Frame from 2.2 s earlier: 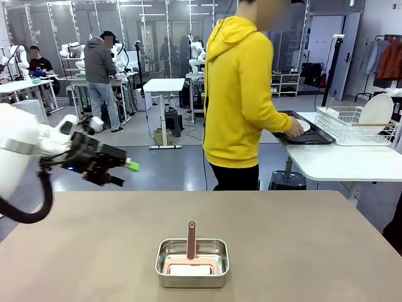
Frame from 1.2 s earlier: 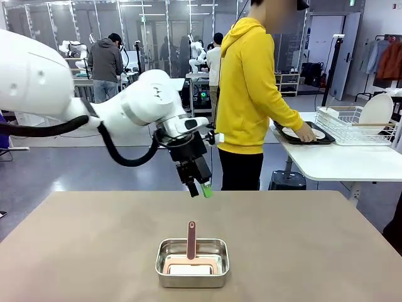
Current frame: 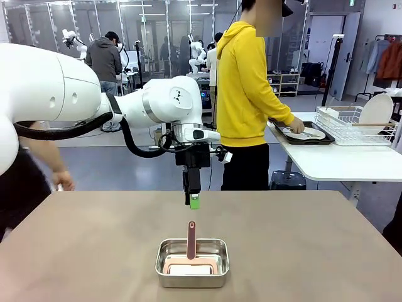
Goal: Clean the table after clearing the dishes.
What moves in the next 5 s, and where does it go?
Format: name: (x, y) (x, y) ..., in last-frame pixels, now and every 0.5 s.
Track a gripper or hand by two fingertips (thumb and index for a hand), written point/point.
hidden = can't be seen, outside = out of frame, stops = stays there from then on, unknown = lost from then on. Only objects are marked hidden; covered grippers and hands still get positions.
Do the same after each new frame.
pink lint roller: (190, 255) (190, 255) (190, 255) (190, 255) (190, 255) (190, 247) (189, 234) (180, 209) (147, 196) (126, 199) (122, 205)
dark gray cloth: hidden hidden (290, 96) (295, 93) (295, 87) (293, 85) (290, 86) (286, 95) (283, 102) hidden hidden
hand on the left: (303, 128)/(300, 133) (305, 130)/(301, 135) (303, 101)/(304, 105) (300, 92)/(300, 96) (299, 90)/(299, 93) (299, 90)/(300, 92) (299, 90)/(301, 92) (323, 92)/(324, 95) (337, 101)/(334, 106) (326, 112)/(323, 118) (311, 123)/(308, 129)
hand on the right: outside (274, 118)/(272, 121) outside (283, 82)/(286, 87) (285, 83)/(289, 86) outside outside (284, 99)/(282, 104) (283, 100)/(281, 105) outside outside
robot's left gripper: (195, 209)/(191, 205) (187, 216)/(185, 211) (188, 228)/(188, 223) (194, 236)/(194, 232) (196, 240)/(196, 240) (194, 238)/(194, 237) (192, 228)/(192, 228) (183, 191)/(180, 190) (145, 165)/(139, 167) (106, 191)/(100, 194) (109, 192)/(103, 196)

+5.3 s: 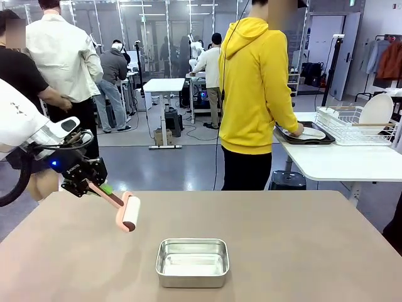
pink lint roller: (120, 208) (134, 215) (134, 224) (118, 226) (87, 226) (43, 227) (18, 219) (11, 203) (12, 201) (13, 202) (24, 199)
dark gray cloth: hidden hidden (293, 108) (296, 102) (296, 103) (294, 101) (286, 102) (282, 100) hidden hidden hidden
hand on the left: (303, 129)/(300, 135) (305, 129)/(301, 135) (308, 109)/(307, 113) (295, 99)/(296, 104) (290, 99)/(291, 103) (289, 99)/(289, 103) (294, 102)/(293, 107) (321, 95)/(319, 101) (322, 104)/(319, 111) (316, 119)/(311, 125) (310, 131)/(305, 137)
hand on the right: outside outside outside outside (299, 96)/(302, 99) (297, 94)/(300, 96) outside (281, 96)/(280, 101) outside outside outside
robot's left gripper: (109, 193)/(103, 196) (120, 199)/(116, 203) (123, 209)/(118, 213) (111, 213)/(106, 216) (78, 211)/(73, 214) (34, 213)/(28, 216) (0, 209)/outside outside outside outside (1, 182)/outside

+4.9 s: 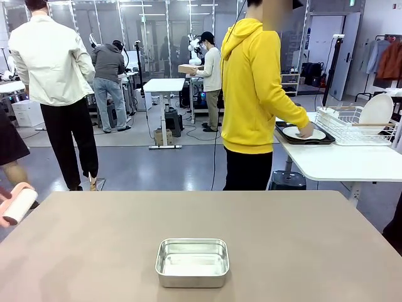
pink lint roller: (14, 203) (66, 187) (118, 186) (153, 202) (163, 212) (173, 222) (182, 230) (184, 235) (186, 238) (187, 242) (187, 247)
white plate: (304, 133) (304, 131) (303, 122) (304, 109) (310, 110) (316, 109) (321, 104) (335, 106) (350, 109) (366, 113) (369, 114)
hand on the left: (311, 131)/(305, 137) (307, 131)/(303, 136) (302, 122)/(300, 127) (299, 110)/(298, 115) (304, 111)/(301, 116) (309, 110)/(306, 115) (318, 103)/(315, 109) (334, 103)/(331, 111) (351, 104)/(348, 113) (369, 106)/(366, 116) (325, 130)/(320, 138)
hand on the right: outside outside outside (297, 102)/(301, 105) (294, 102)/(299, 105) (292, 100)/(297, 103) (294, 95)/(298, 99) outside outside outside outside
robot's left gripper: outside (62, 152)/(60, 151) (111, 164)/(113, 160) (162, 187)/(165, 182) (168, 188)/(170, 184) (173, 199)/(175, 195) (181, 210)/(182, 206) (195, 215)/(195, 211) (191, 224)/(191, 220) (192, 221)/(194, 210) (193, 215)/(194, 203)

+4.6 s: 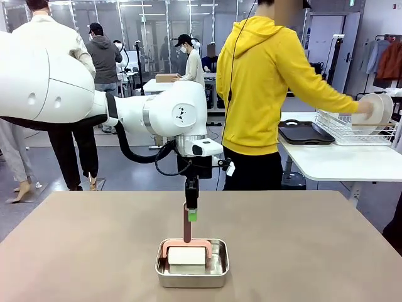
pink lint roller: (187, 243) (187, 247) (187, 251) stops
hand on the left: (372, 106)/(369, 117) (313, 136)/(307, 143) (266, 157)/(259, 162) (272, 150)/(265, 155) (273, 150)/(266, 155) (261, 148)/(254, 152) (228, 155)/(220, 159) (157, 167)/(153, 170) (152, 172)/(150, 176) (156, 185)/(154, 189) (152, 186)/(149, 191)
hand on the right: outside outside (282, 114)/(284, 117) (274, 116)/(272, 121) outside outside (249, 147)/(246, 152) (224, 158)/(225, 164) (221, 170)/(222, 175) (230, 186)/(232, 191) (226, 187)/(229, 193)
robot's left gripper: (193, 220)/(195, 211) (192, 214)/(194, 202) (193, 216)/(195, 204) (193, 216)/(195, 204) (190, 197)/(190, 188) (140, 168)/(142, 171) (49, 169)/(67, 182) outside/(5, 201) outside stops

